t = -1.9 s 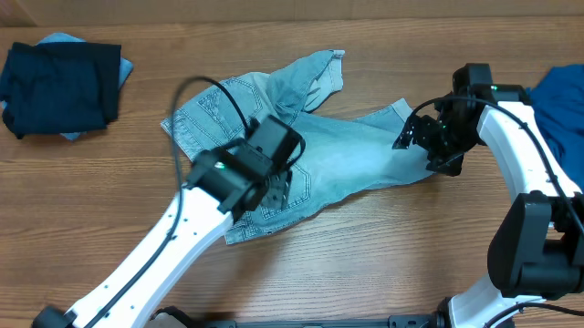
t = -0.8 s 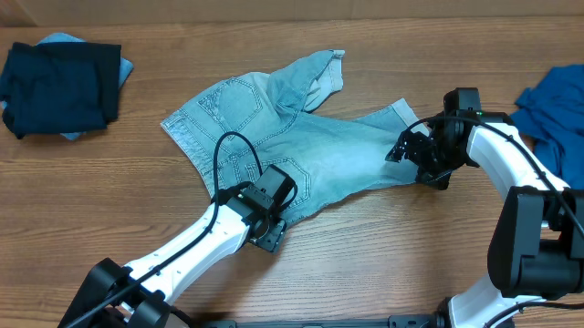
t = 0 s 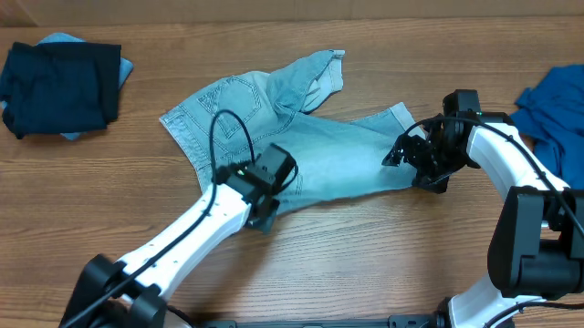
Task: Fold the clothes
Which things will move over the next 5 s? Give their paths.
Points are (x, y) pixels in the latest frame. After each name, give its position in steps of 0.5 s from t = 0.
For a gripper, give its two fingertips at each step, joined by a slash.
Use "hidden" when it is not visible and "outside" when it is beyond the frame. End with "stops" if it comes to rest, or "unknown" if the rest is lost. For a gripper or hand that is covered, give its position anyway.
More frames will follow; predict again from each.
light blue denim shorts: (288, 142) (282, 147) (275, 153) (271, 157) (271, 160) stops
robot's left gripper: (247, 211)/(247, 211) (228, 206)/(228, 206) (201, 212)/(202, 212) (198, 211)/(203, 211) (234, 191)/(240, 191) (241, 153)/(255, 154) (237, 135)/(255, 135) (236, 137)/(254, 138) stops
robot's right gripper: (381, 163)/(411, 183) (381, 167)/(410, 187) (369, 135)/(392, 151) (345, 129)/(368, 139) (341, 94)/(360, 99) (329, 58)/(348, 71) (319, 35)/(341, 51) (300, 52)/(323, 66) (301, 67)/(323, 81) (306, 63)/(319, 71) (310, 76)/(310, 76)

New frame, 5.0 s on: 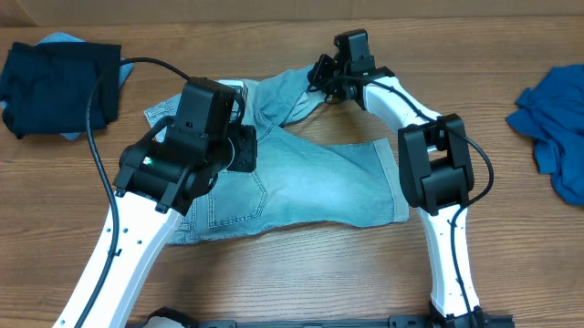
light blue denim shorts: (270, 162) (277, 149) (313, 117) (315, 116) (328, 117) (328, 117) (328, 117) (328, 117) (328, 117) (308, 131) (285, 148)
robot's left gripper: (235, 139)/(254, 140) (234, 140)/(253, 141) (234, 141)/(254, 142) (234, 141)/(254, 142) (232, 142)/(255, 143) (229, 151)/(258, 155) (233, 162)/(265, 167) (223, 150)/(253, 150) (232, 161)/(260, 172) (228, 183)/(229, 183) (193, 209)/(194, 209)
robot's right gripper: (310, 76)/(310, 76) (330, 37)/(330, 37) (386, 10)/(386, 10) (384, 4)/(384, 4) (423, 57)/(440, 63) (418, 77)/(444, 91) (375, 95)/(401, 105) (405, 54)/(440, 58) (416, 59)/(457, 58) (416, 63)/(456, 63) (414, 79)/(458, 83)

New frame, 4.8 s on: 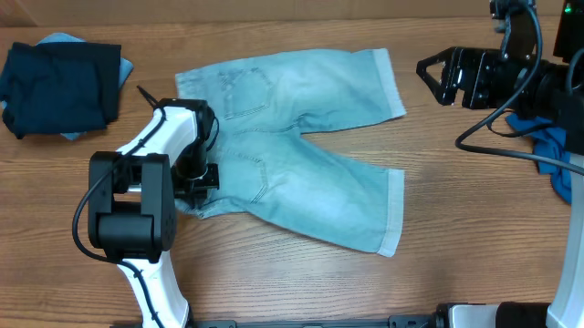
robot's left gripper: (197, 206)/(197, 206) (198, 169)/(219, 166) (192, 146)/(218, 143) (200, 145)/(220, 143) (204, 143)/(225, 141) (204, 147)/(225, 145) (198, 152)/(219, 154) (150, 200)/(191, 199) (196, 197)/(228, 193) (205, 209)/(235, 205) (210, 226)/(240, 221)
robot's right gripper: (414, 69)/(456, 70) (402, 94)/(440, 107) (392, 189)/(398, 192) (375, 186)/(375, 186) (385, 169)/(385, 169) (401, 141)/(402, 141) (380, 150)/(411, 158) (373, 174)/(409, 189) (364, 208)/(397, 226) (366, 215)/(399, 233) (375, 209)/(407, 229)

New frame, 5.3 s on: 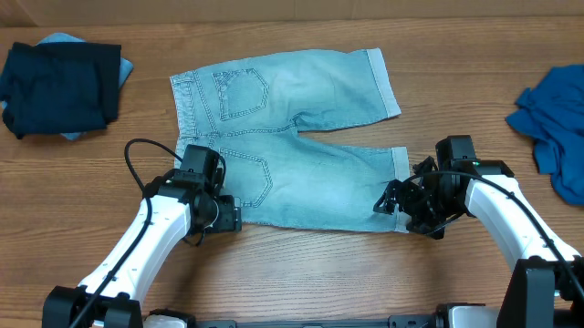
robot's left gripper: (208, 222)/(238, 218) (182, 218)/(209, 200) (177, 216)/(204, 196) (183, 211)/(203, 194) (192, 197)/(193, 196) (193, 201)/(195, 200) stops
robot's right gripper: (373, 208)/(405, 227) (371, 208)/(403, 228) (371, 208)/(402, 227) (371, 207)/(402, 226) (371, 206)/(401, 225) (386, 200)/(417, 225) (380, 204)/(404, 232) (386, 203)/(402, 236) (380, 205)/(386, 241) (385, 190)/(393, 223) (393, 188)/(404, 211)

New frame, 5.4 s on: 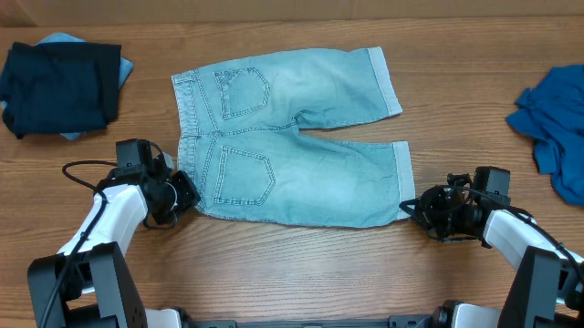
light blue denim shorts: (289, 139) (291, 131) (292, 123) (281, 114) (280, 108) (277, 108) (272, 106) (271, 105) stops
robot's left gripper: (197, 198)/(198, 197) (191, 178)/(192, 178) (176, 155)/(178, 155) (169, 158)/(171, 158) (170, 138)/(171, 137) (170, 135)/(171, 135) (165, 126)/(167, 126) (165, 124)/(167, 123) (169, 120)/(170, 119) (166, 108)/(168, 107) (164, 99)/(174, 91)
robot's right gripper: (400, 206)/(400, 207) (410, 192)/(411, 192) (433, 151)/(433, 151) (410, 110)/(410, 111) (406, 85)/(406, 85) (399, 92)/(400, 92) (373, 87)/(373, 87) (377, 69)/(377, 69) (373, 57)/(374, 59) (377, 48)/(378, 53) (375, 43)/(380, 51)

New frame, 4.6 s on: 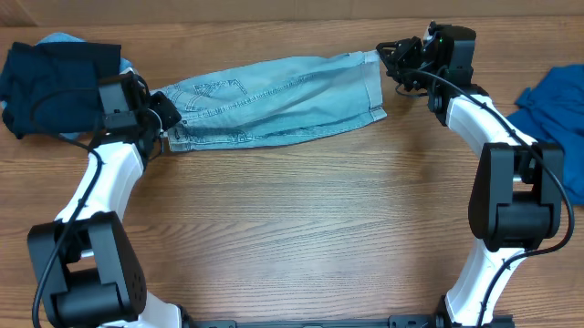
light blue denim shorts: (273, 103) (274, 101) (274, 101) (274, 101) (273, 101) (271, 101) (271, 101) (273, 103) (278, 108) (289, 121) (294, 126)
robot's left gripper: (167, 107)/(169, 106) (162, 100)/(175, 89) (147, 101)/(163, 87) (135, 81)/(161, 69) (193, 95)/(207, 94) (225, 130)/(240, 131) (233, 135)/(247, 135) (233, 135)/(249, 135) (232, 141)/(247, 140) (230, 146)/(246, 146) (219, 133)/(240, 133)
robot's right gripper: (378, 48)/(380, 52) (372, 51)/(378, 60) (362, 64)/(370, 74) (358, 87)/(369, 94) (368, 87)/(383, 94) (358, 91)/(382, 96) (357, 78)/(360, 79) (356, 116)/(357, 116) (364, 131)/(364, 131) (377, 165)/(377, 165) (379, 83)/(384, 83)

